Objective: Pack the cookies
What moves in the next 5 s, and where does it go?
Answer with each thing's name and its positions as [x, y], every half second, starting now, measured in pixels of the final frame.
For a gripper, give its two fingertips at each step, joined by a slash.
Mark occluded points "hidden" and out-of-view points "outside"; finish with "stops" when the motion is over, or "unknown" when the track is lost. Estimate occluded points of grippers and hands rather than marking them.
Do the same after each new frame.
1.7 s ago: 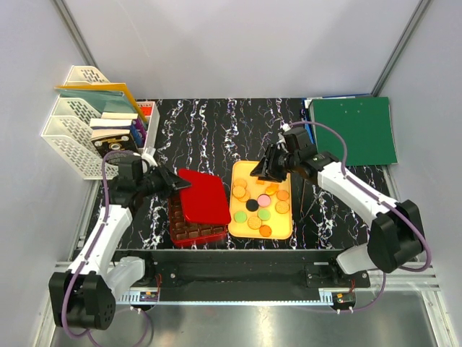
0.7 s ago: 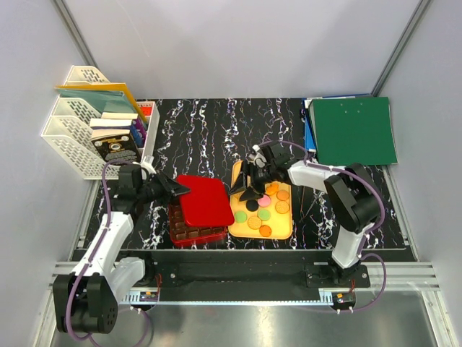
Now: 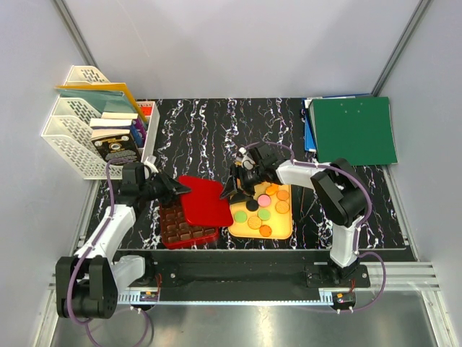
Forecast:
red tin lid: [205, 201] [202, 195] [198, 180] [188, 150] [185, 135] [183, 135] [183, 138] [183, 140] [184, 141] [188, 148] [195, 148]
red cookie tin with brown compartments: [188, 218] [188, 218] [188, 218] [188, 218] [188, 218] [188, 218] [188, 217] [192, 206] [202, 187] [216, 166] [222, 158]
robot's left gripper: [189, 191]/[190, 189] [188, 185]/[189, 183] [182, 170]/[183, 168] [169, 136]/[170, 134] [167, 124]/[167, 122] [167, 124]/[168, 122] [168, 128]/[169, 126] [169, 130]/[170, 128] [170, 131]/[170, 129] [173, 137]/[173, 135] [181, 138]/[181, 137]
robot's right gripper: [221, 198]/[229, 203] [221, 196]/[230, 201] [223, 190]/[232, 193] [230, 200]/[238, 202] [215, 204]/[223, 203] [213, 210]/[220, 209] [213, 209]/[214, 209] [217, 201]/[217, 201] [228, 180]/[228, 180] [244, 158]/[244, 158] [247, 156]/[247, 156]

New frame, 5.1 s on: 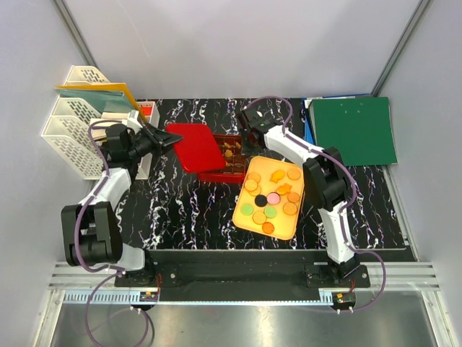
red tin lid: [196, 147] [206, 140] [213, 142] [216, 144] [217, 147] [218, 150] [213, 151] [208, 151] [204, 152] stops
red cookie tin with brown compartments: [222, 158] [226, 157] [227, 156] [226, 156] [223, 157] [221, 158] [216, 158] [211, 158] [207, 159] stops
robot's left gripper: [181, 138]/[182, 136] [191, 132]/[191, 131] [201, 132]/[201, 131] [201, 132]/[201, 131] [203, 136]/[204, 135] [204, 145]/[205, 141] [199, 148]/[204, 141] [191, 151]/[200, 142] [187, 152]/[201, 139] [180, 150]/[195, 137] [176, 148]/[189, 135]
robot's right gripper: [247, 156]/[247, 156] [248, 158]/[256, 157] [253, 156]/[261, 156] [258, 151]/[262, 151] [248, 147]/[252, 147] [247, 141]/[254, 142] stops

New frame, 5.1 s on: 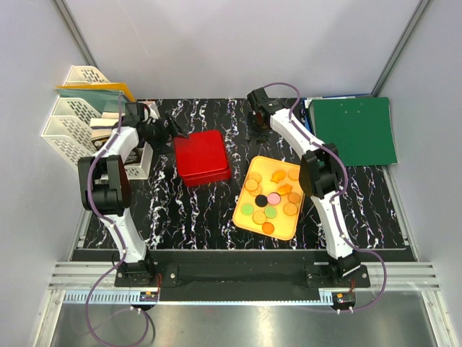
red tin lid: [201, 153] [201, 153] [201, 153] [203, 153] [207, 153] [210, 153] stops
robot's left gripper: [173, 150]/[187, 136] [165, 156]/[181, 145] [166, 154]/[179, 146] [177, 156]/[190, 149] [184, 156]/[198, 150] [185, 157]/[199, 151] [188, 157]/[201, 151] [184, 148]/[199, 141] [176, 155]/[192, 147] [171, 141]/[186, 131] [183, 143]/[195, 135]
robot's right gripper: [249, 143]/[257, 143] [250, 146]/[257, 147] [251, 149]/[257, 149] [250, 149]/[255, 149] [247, 148]/[254, 149] [232, 140]/[241, 143] [232, 154]/[237, 155] [233, 154]/[237, 155] [235, 158]/[240, 159] [244, 158]/[245, 158] [238, 185]/[238, 185]

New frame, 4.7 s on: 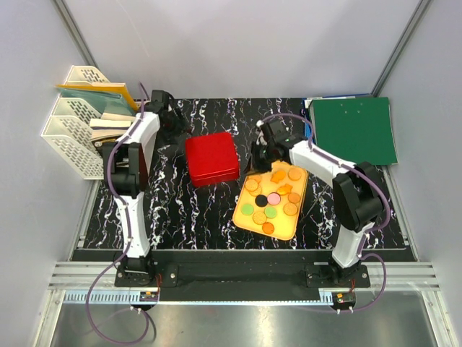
robot's left gripper: [177, 142]/[191, 133] [185, 143]/[196, 135] [189, 147]/[198, 140] [189, 156]/[198, 149] [183, 170]/[193, 162] [169, 163]/[181, 153] [200, 144]/[210, 135] [215, 156]/[224, 148] [217, 156]/[226, 148] [216, 157]/[225, 149] [204, 134]/[219, 123]
robot's right gripper: [244, 175]/[244, 175] [234, 183]/[234, 183] [232, 178]/[232, 178] [243, 174]/[243, 174] [244, 163]/[244, 163] [255, 151]/[255, 151] [247, 139]/[247, 139] [238, 140]/[238, 140] [232, 155]/[232, 155] [234, 159]/[234, 159] [239, 140]/[247, 144]

